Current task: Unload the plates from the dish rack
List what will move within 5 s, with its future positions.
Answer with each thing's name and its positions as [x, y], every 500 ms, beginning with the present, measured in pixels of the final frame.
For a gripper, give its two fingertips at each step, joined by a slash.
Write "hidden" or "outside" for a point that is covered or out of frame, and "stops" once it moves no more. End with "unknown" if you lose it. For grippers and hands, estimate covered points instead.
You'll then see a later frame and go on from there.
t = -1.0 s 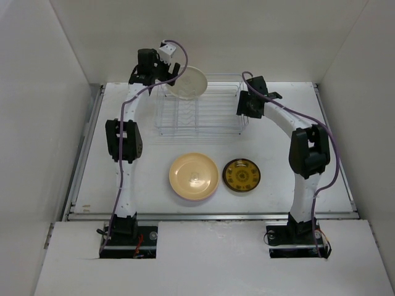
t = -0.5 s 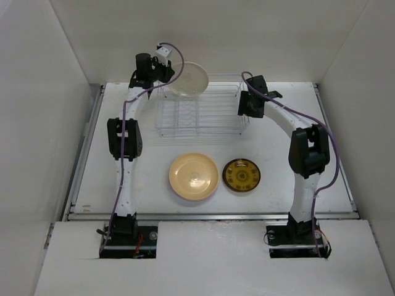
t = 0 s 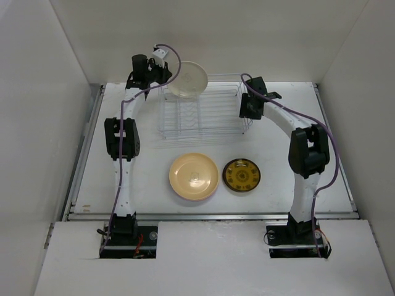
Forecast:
cream plate: [188, 80] [188, 80] [188, 81] [186, 82] [185, 80] [184, 82] [183, 80] [182, 74] [180, 107] [181, 164] [191, 173]
white wire dish rack: [204, 107] [204, 107] [204, 108] [204, 108] [202, 107] [200, 108] [198, 109] [197, 109] [194, 108] stops
robot's left gripper: [170, 72]/[171, 73] [170, 71]/[172, 71] [171, 73]/[172, 74] [173, 67]/[174, 68] [171, 66]/[172, 67] [171, 67]/[172, 68] [173, 64]/[173, 66] [167, 57]/[168, 58] [160, 59]/[161, 60] [177, 142]/[177, 142] [189, 151]/[190, 152]
robot's right gripper: [242, 117]/[251, 118] [241, 117]/[250, 118] [241, 119]/[249, 120] [241, 120]/[249, 121] [241, 120]/[249, 121] [242, 120]/[246, 121] [240, 120]/[243, 120] [239, 121]/[242, 121] [237, 121]/[238, 122] stops

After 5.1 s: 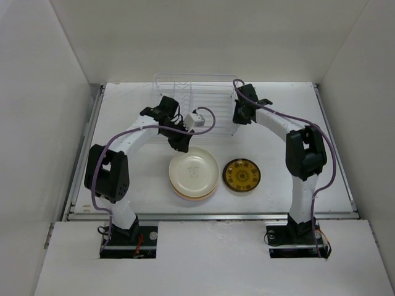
robot's left gripper: [188, 150]/[188, 151] [184, 151]/[189, 161] [182, 158]/[186, 168] [183, 157]/[188, 166] [175, 149]/[183, 163] [171, 155]/[179, 169] [173, 156]/[181, 170] [173, 151]/[182, 165] [169, 120]/[184, 132] [104, 105]/[130, 106] [72, 126]/[99, 120]
robot's right gripper: [236, 122]/[237, 122] [236, 122]/[237, 122] [237, 122]/[237, 122] [237, 122]/[237, 122] [237, 122]/[237, 122] [237, 122]/[237, 122] [237, 122]/[237, 122] [237, 122]/[237, 122] [234, 114]/[249, 116] [262, 85]/[284, 91] [312, 99]/[336, 114]

